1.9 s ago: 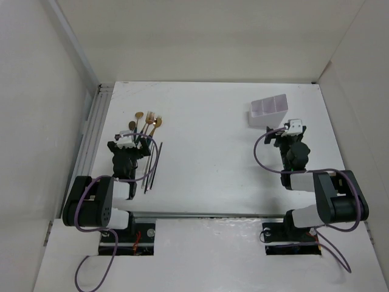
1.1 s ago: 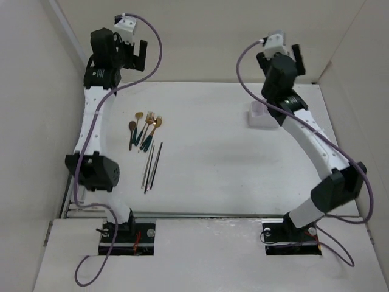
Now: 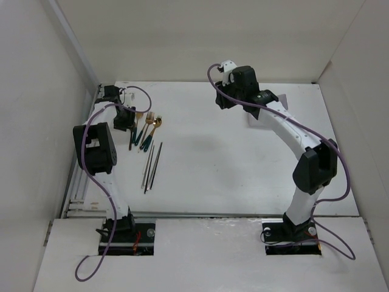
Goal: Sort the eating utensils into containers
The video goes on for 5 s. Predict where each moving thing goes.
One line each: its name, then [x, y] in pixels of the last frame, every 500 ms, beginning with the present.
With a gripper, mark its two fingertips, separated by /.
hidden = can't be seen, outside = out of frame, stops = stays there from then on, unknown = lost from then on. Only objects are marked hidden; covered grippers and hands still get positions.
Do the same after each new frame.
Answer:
brown wooden spoon: [131, 135] [131, 135] [128, 135] [145, 93] [163, 62] [176, 70] [177, 71] [258, 86] [259, 91] [254, 102] [253, 105]
robot's left gripper: [127, 130]/[134, 130] [127, 131]/[133, 131] [129, 133]/[131, 133] [125, 95]/[127, 95] [163, 58]/[164, 59] [176, 67]/[178, 67] [167, 65]/[184, 73] [141, 92]/[162, 93] [129, 103]/[151, 104] [117, 116]/[139, 116] [122, 120]/[136, 121]
robot's right gripper: [216, 101]/[221, 99] [216, 103]/[221, 100] [217, 102]/[221, 100] [192, 105]/[205, 94] [165, 91]/[173, 77] [166, 85]/[169, 82] [173, 82]/[173, 81] [253, 95]/[253, 95] [257, 101]/[257, 101] [257, 103]/[260, 104] [256, 100]/[261, 100]

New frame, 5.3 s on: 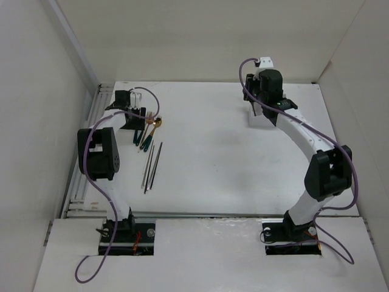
gold spoon with green handle: [137, 127] [137, 127] [137, 127] [142, 91] [170, 73] [179, 71] [181, 73] [235, 78] [257, 87] [254, 97] [252, 103]
robot's left gripper: [130, 128]/[142, 129] [133, 129]/[140, 129] [137, 128]/[139, 128] [141, 97]/[143, 97] [172, 74]/[173, 75] [180, 77]/[182, 78] [178, 78]/[183, 81] [152, 88]/[172, 93] [141, 103]/[162, 106] [136, 108]/[158, 110] [132, 127]/[148, 129]
robot's right gripper: [244, 90]/[250, 89] [241, 91]/[247, 90] [242, 90]/[248, 90] [213, 99]/[226, 91] [178, 95]/[186, 83] [170, 94]/[176, 88] [172, 90]/[172, 89] [245, 91]/[247, 91] [254, 107]/[256, 106] [254, 106]/[258, 105] [253, 108]/[260, 107]

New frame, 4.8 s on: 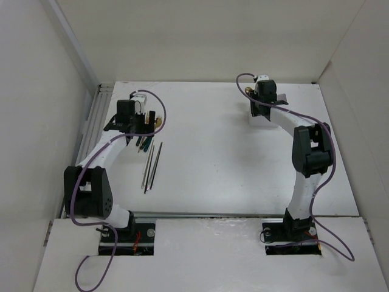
gold fork with green handle: [143, 128] [143, 128] [143, 128] [141, 128] [137, 109] [137, 79] [160, 63] [167, 68] [208, 74] [249, 80] [267, 88]
robot's left gripper: [132, 128]/[152, 130] [136, 126]/[145, 128] [138, 129]/[144, 130] [140, 131]/[142, 131] [135, 130]/[137, 130] [132, 81]/[135, 81] [159, 70]/[161, 71] [165, 74]/[167, 75] [156, 70]/[175, 79] [140, 87]/[163, 92] [131, 103]/[153, 104]
robot's right gripper: [254, 108]/[259, 107] [256, 90]/[265, 89] [251, 86]/[260, 84] [251, 87]/[260, 85] [249, 87]/[258, 85] [202, 95]/[213, 86] [159, 94]/[165, 82] [158, 89]/[163, 82] [162, 86]/[163, 84] [255, 90]/[257, 90] [267, 98]/[269, 98]

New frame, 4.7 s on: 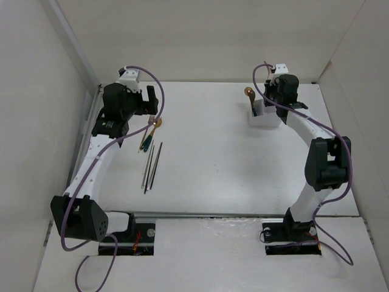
gold fork with green handle: [267, 82] [266, 92] [264, 103] [264, 103] [263, 103] [263, 103] [263, 102] [263, 102] [263, 102] [263, 102] hidden
copper fork: [146, 131] [146, 131] [146, 131] [146, 131] [146, 131] [146, 131] [146, 131] [146, 131] [146, 131] [143, 131] [137, 104]
robot's left gripper: [134, 98]/[157, 100] [129, 103]/[152, 104] [129, 110]/[151, 112] [129, 116]/[143, 117] [130, 119]/[144, 120] [131, 122]/[145, 123] [129, 125]/[146, 126] [137, 121]/[145, 123] [142, 126]/[149, 128] [147, 125]/[148, 126] [138, 103]/[139, 104]
robot's right gripper: [265, 95]/[267, 95] [268, 104]/[270, 104] [265, 106]/[272, 105] [264, 103]/[269, 103] [264, 110]/[265, 110] [262, 110]/[262, 110] [259, 110]/[264, 110] [261, 90]/[269, 90] [260, 88]/[269, 87] [260, 89]/[268, 88] [229, 93]/[242, 87]

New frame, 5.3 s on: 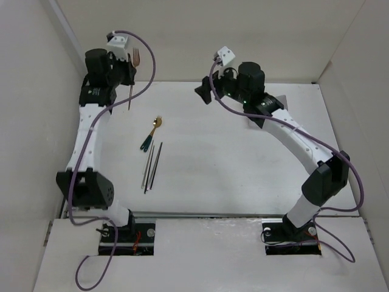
copper fork: [132, 78] [150, 81] [160, 87] [180, 92] [269, 82] [269, 89] [264, 99] stops
robot's left gripper: [135, 69]/[136, 70] [153, 68]/[154, 68] [160, 77]/[162, 78] [150, 77]/[172, 84] [138, 102]/[161, 105] [131, 111]/[153, 113] [136, 125]/[146, 128] [139, 130]/[146, 133] [142, 134]/[149, 137] [143, 132]/[151, 135] [147, 135]/[153, 138]
robot's right gripper: [195, 89]/[210, 77] [156, 91]/[165, 79] [152, 89]/[155, 85] [174, 93]/[174, 93] [263, 81]/[263, 81] [267, 88]/[268, 88] [266, 96]/[271, 96] [270, 85]/[276, 84] stops

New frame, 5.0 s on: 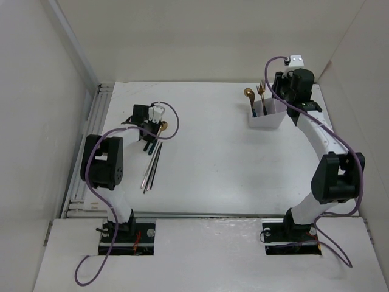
gold fork with green handle: [153, 134] [150, 131] [151, 111] [165, 81] [173, 89] [179, 101] [243, 76] [262, 84] [268, 87] [266, 101] [266, 102]
robot's left gripper: [147, 135]/[153, 138] [148, 135]/[149, 136] [148, 114]/[150, 114] [163, 86]/[165, 87] [175, 97]/[177, 98] [177, 103]/[180, 105] [151, 113]/[175, 120] [142, 123]/[166, 127] [140, 125]/[165, 129] [141, 126]/[166, 130] [145, 124]/[164, 129]
robot's right gripper: [273, 86]/[279, 86] [271, 87]/[277, 86] [257, 83]/[263, 82] [185, 108]/[197, 95] [168, 109]/[177, 96] [170, 112]/[171, 110] [233, 87]/[235, 86] [259, 96]/[261, 95] [266, 100]/[268, 100] [264, 103]/[271, 102] [263, 89]/[273, 88]

